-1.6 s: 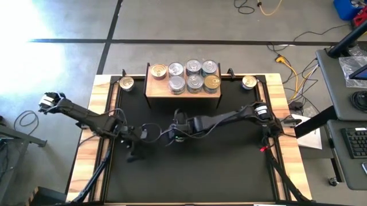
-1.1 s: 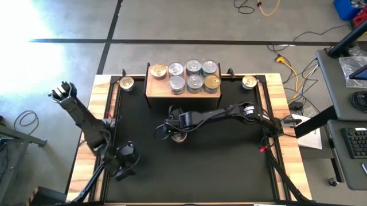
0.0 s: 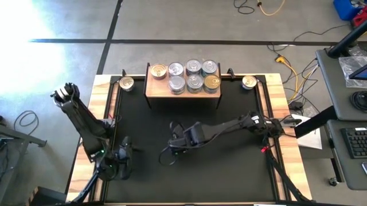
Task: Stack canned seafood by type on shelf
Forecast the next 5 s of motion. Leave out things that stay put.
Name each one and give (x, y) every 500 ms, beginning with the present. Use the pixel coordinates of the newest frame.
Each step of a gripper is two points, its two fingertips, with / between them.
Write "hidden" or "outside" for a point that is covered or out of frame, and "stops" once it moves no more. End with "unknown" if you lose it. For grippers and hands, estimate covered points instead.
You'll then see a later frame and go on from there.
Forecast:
left gripper: (143, 151)/(134, 144) (145, 149)/(136, 144) (146, 150)/(139, 144) (143, 163)/(146, 149) (150, 165)/(150, 146) (157, 161)/(158, 143) (163, 157)/(165, 140) (172, 159)/(175, 142) (180, 161)/(185, 143) (183, 160)/(188, 143) (177, 153)/(182, 135)
right gripper: (174, 153)/(176, 137) (176, 153)/(176, 137) (177, 154)/(176, 137) (177, 154)/(176, 137) (177, 154)/(176, 137) (177, 154)/(176, 137) (177, 154)/(176, 137) (175, 152)/(182, 142) (173, 151)/(189, 148) (174, 149)/(192, 147) (175, 129)/(187, 126)

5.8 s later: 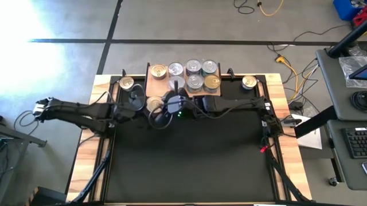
short gold-lidded seafood can: (155, 105) (153, 93) (154, 89) (153, 95) (154, 91) (156, 88) stops
left gripper: (154, 114)/(159, 97) (156, 105)/(157, 86) (157, 100)/(158, 82) (150, 105)/(160, 88) (150, 101)/(158, 84) (154, 98)/(160, 82) stops
right gripper: (171, 117)/(173, 106) (168, 107)/(170, 96) (165, 94)/(165, 84) (160, 90)/(161, 84) (157, 84)/(160, 81) (157, 85)/(159, 80) (157, 88)/(158, 83) (156, 92)/(157, 86) (151, 98)/(152, 93) (146, 103)/(147, 99) (145, 105)/(147, 100)

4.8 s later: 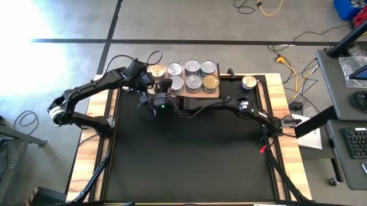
left gripper: (154, 97)/(159, 82) (154, 96)/(159, 81) (153, 96)/(159, 81) (150, 96)/(155, 80) (142, 95)/(146, 79) (136, 94)/(139, 78) (131, 93)/(135, 77) (127, 92)/(133, 78) (122, 91)/(130, 78) (125, 92)/(131, 78) (127, 96)/(133, 81)
right gripper: (146, 105)/(147, 100) (145, 105)/(146, 100) (144, 103)/(146, 98) (144, 102)/(146, 98) (146, 102)/(147, 97) (150, 96)/(151, 91) (164, 94)/(165, 88) (184, 99)/(184, 91) (204, 103)/(203, 94) (214, 96)/(214, 86) (217, 90)/(216, 81)

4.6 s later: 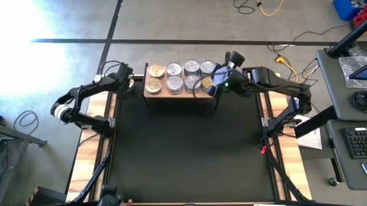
gold-lidded can with red label: (127, 84) (129, 89) (135, 107) (143, 126) (153, 146) (160, 157) (171, 155) (185, 149) (192, 146) stops
left gripper: (125, 92)/(131, 78) (127, 97)/(133, 82) (134, 115)/(139, 100) (142, 135)/(147, 119) (151, 155)/(157, 138) (157, 166)/(163, 149) (174, 162)/(171, 146) (198, 152)/(183, 140) (197, 150)/(189, 138) (183, 149)/(192, 135) (183, 153)/(188, 137)
right gripper: (216, 93)/(215, 84) (217, 89)/(217, 81) (219, 90)/(219, 81) (220, 93)/(219, 84) (208, 123)/(207, 114) (199, 143)/(197, 134) (204, 147)/(201, 138) (218, 155)/(215, 146) (231, 158)/(227, 150) (222, 157)/(219, 148) (214, 158)/(210, 146)

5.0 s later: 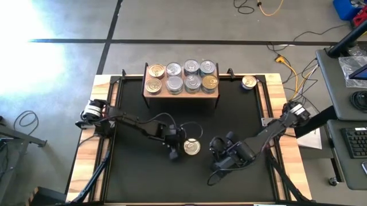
gold-lidded can with red label: (192, 146) (194, 147) (196, 148) (194, 147) (192, 147) (193, 148) (194, 149) (190, 144) (166, 121) (161, 103) (156, 85)
left gripper: (183, 153)/(188, 137) (186, 153)/(188, 139) (186, 152)/(188, 139) (187, 152)/(190, 138) (191, 155)/(196, 139) (192, 157)/(198, 140) (192, 158)/(198, 141) (189, 152)/(194, 136) (165, 130)/(169, 113) (159, 112)/(164, 96) (153, 94)/(159, 79)
right gripper: (214, 158)/(210, 146) (207, 158)/(208, 145) (199, 158)/(203, 142) (191, 156)/(197, 140) (187, 154)/(194, 140) (188, 155)/(195, 141) (188, 156)/(196, 141) (188, 156)/(196, 140) (185, 140)/(186, 125) (185, 131)/(185, 117) (185, 121)/(185, 108)

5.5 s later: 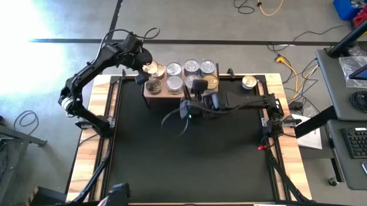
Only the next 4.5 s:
left gripper: (147, 76)/(154, 62) (150, 73)/(157, 58) (151, 74)/(159, 61) (152, 75)/(160, 62) (152, 75)/(160, 62) (151, 78)/(158, 64) (147, 82)/(152, 69) (143, 87)/(147, 74) (143, 90)/(146, 79) (151, 89)/(153, 84)
right gripper: (185, 112)/(185, 100) (170, 85)/(170, 73) (160, 74)/(161, 63) (158, 74)/(160, 63) (158, 75)/(160, 63) (164, 73)/(166, 61) (180, 69)/(181, 57) (196, 64)/(196, 53) (206, 61)/(206, 50) (206, 62)/(206, 51)

